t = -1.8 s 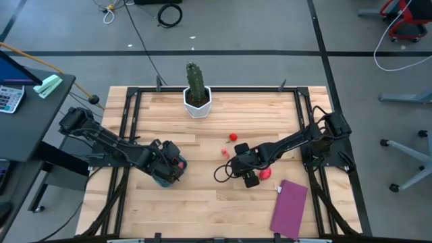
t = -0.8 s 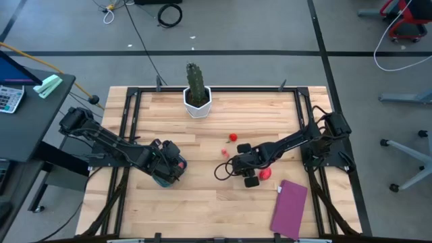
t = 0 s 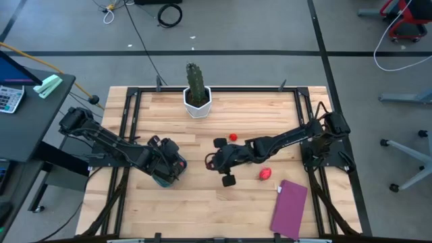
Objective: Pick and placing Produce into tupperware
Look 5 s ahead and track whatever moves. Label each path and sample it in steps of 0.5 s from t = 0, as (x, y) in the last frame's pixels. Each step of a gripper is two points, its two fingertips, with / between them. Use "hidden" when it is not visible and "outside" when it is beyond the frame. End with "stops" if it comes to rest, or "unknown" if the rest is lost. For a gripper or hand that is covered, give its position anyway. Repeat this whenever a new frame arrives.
pink radish: (211, 163) (199, 162) (187, 161) (175, 160) stops
robot's left gripper: (174, 148)/(177, 152) (164, 137)/(168, 142) (145, 124)/(150, 129) (141, 119)/(147, 123) (152, 122)/(156, 127) stops
robot's right gripper: (208, 169)/(207, 165) (187, 170)/(186, 166) (181, 167)/(180, 163) (181, 166)/(180, 162) (179, 168)/(179, 164) (179, 164)/(179, 159) (179, 165)/(179, 156) (212, 162)/(212, 154) (224, 156)/(227, 149) (226, 155)/(230, 149) (228, 157)/(232, 150)

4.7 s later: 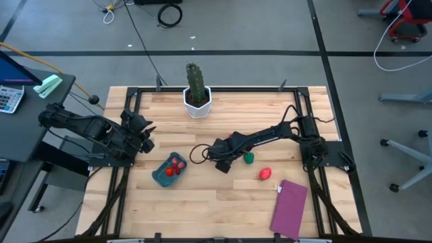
small pink produce piece: hidden hidden hidden hidden (184, 164) (179, 165) (175, 171) (168, 180) stops
robot's left gripper: (153, 122)/(156, 127) (153, 122)/(156, 127) (153, 122)/(156, 127) (153, 122)/(156, 127) (153, 123)/(156, 127) (153, 122)/(156, 126) (154, 123)/(157, 127) (156, 124)/(159, 128) (183, 131)/(186, 135) (212, 140)/(214, 144) (220, 146)/(221, 150)
robot's right gripper: (227, 156)/(230, 149) (229, 158)/(232, 151) (232, 157)/(234, 154) (216, 161)/(218, 158) (185, 165)/(186, 161) (180, 166)/(181, 162) (176, 173)/(175, 168) (182, 167)/(182, 158) (231, 147)/(232, 140) (265, 127)/(268, 122) (267, 132)/(271, 127)

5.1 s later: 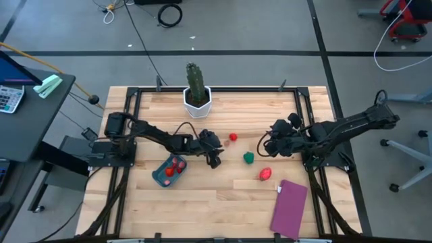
robot's left gripper: (222, 146)/(223, 150) (222, 144)/(223, 147) (221, 139)/(224, 145) (222, 141)/(226, 148) (223, 139)/(227, 145) (222, 140)/(226, 146) (223, 138)/(227, 144) (223, 137)/(227, 142) (225, 140)/(226, 141) (222, 147)/(223, 148) (200, 157)/(201, 159)

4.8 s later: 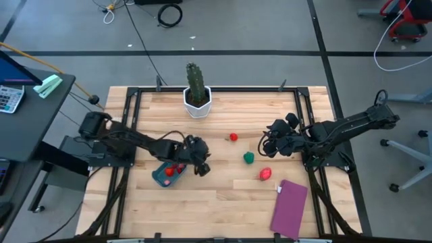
teal tupperware: (169, 169) (169, 169) (169, 170) (169, 170) (168, 170) (168, 170) (171, 169) (184, 163) (187, 161) (191, 159) (192, 158)
small pink produce piece: (167, 182) hidden hidden hidden (165, 182) (165, 182) (168, 181) (182, 175) (184, 174) (187, 172) (189, 171)
small pink produce piece: hidden hidden hidden hidden hidden hidden hidden (188, 171) (191, 169) (194, 167) (196, 165)
red tomato: (169, 171) hidden hidden hidden hidden hidden hidden (183, 166) (186, 164) (188, 162) (190, 161)
robot's left gripper: (209, 153)/(210, 155) (186, 163)/(187, 165) (179, 164)/(180, 166) (176, 164)/(180, 169) (178, 160)/(181, 164) (177, 162)/(178, 162) (182, 163)/(182, 163) (200, 156)/(200, 157) (208, 145)/(208, 145) (213, 141)/(214, 145) (199, 134)/(199, 137)
robot's right gripper: (263, 132)/(267, 127) (263, 132)/(267, 127) (263, 132)/(267, 127) (263, 132)/(267, 127) (263, 132)/(267, 127) (263, 132)/(267, 127) (263, 132)/(266, 127) (263, 132)/(266, 127) (263, 132)/(266, 127) (245, 148)/(246, 142) (239, 151)/(239, 144)

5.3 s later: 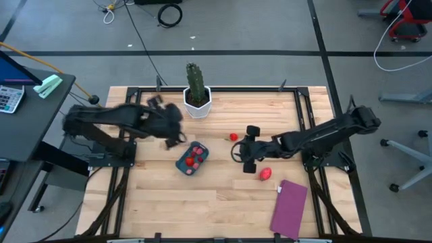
red strawberry: (233, 137) (233, 137) hidden hidden hidden hidden (246, 141) hidden hidden hidden hidden
robot's left gripper: (176, 117)/(177, 118) (159, 124)/(159, 124) (177, 146)/(177, 146) (177, 140)/(178, 144) stops
robot's right gripper: (235, 153)/(236, 144) (230, 149)/(232, 139) (229, 147)/(230, 138) (227, 145)/(228, 136) (228, 144)/(229, 136) (228, 141)/(229, 135) (235, 134)/(239, 127) (239, 135)/(243, 128) stops

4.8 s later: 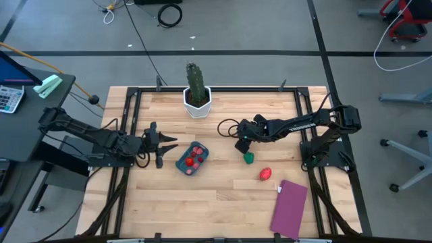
red strawberry: hidden (249, 141) (250, 142) (246, 141) (225, 137) (209, 143) (193, 153) (196, 160) stops
robot's right gripper: (240, 136)/(245, 130) (241, 136)/(245, 130) (243, 134)/(244, 132) (241, 132)/(241, 132) (214, 128)/(214, 128) (199, 138)/(199, 138) (184, 148)/(184, 147) (188, 155)/(188, 155) (189, 156)/(190, 152) (212, 150)/(213, 144) (246, 152)/(249, 145)

